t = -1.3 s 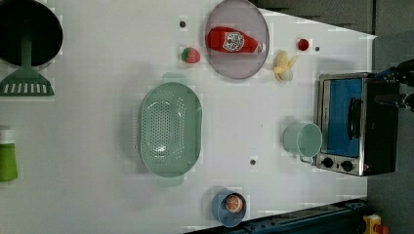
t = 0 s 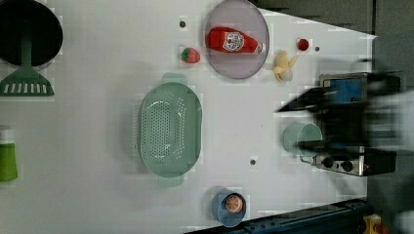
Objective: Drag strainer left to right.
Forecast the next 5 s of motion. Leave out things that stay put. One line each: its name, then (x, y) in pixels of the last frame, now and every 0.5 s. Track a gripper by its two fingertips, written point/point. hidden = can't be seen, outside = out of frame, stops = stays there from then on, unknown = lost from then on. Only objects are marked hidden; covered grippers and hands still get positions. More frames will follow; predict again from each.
green oval strainer: (169, 130) (169, 130) (169, 130) (176, 133) (183, 131) (196, 127) (218, 124) (241, 123) (262, 122) (269, 123) (274, 124)
black robot gripper: (275, 111)/(292, 145) (202, 123)/(215, 158) (172, 119)/(180, 153) (176, 121)/(181, 150) (186, 117)/(190, 146) (203, 112)/(205, 142) (224, 111)/(226, 139) (247, 110)/(248, 137) (266, 109)/(267, 135) (273, 110)/(274, 135) (290, 110)/(293, 135)

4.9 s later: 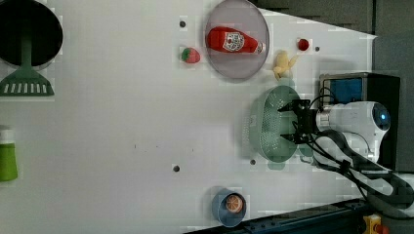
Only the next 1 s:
black robot gripper: (278, 110)/(280, 135) (329, 110)/(336, 134) (381, 110)/(391, 133)

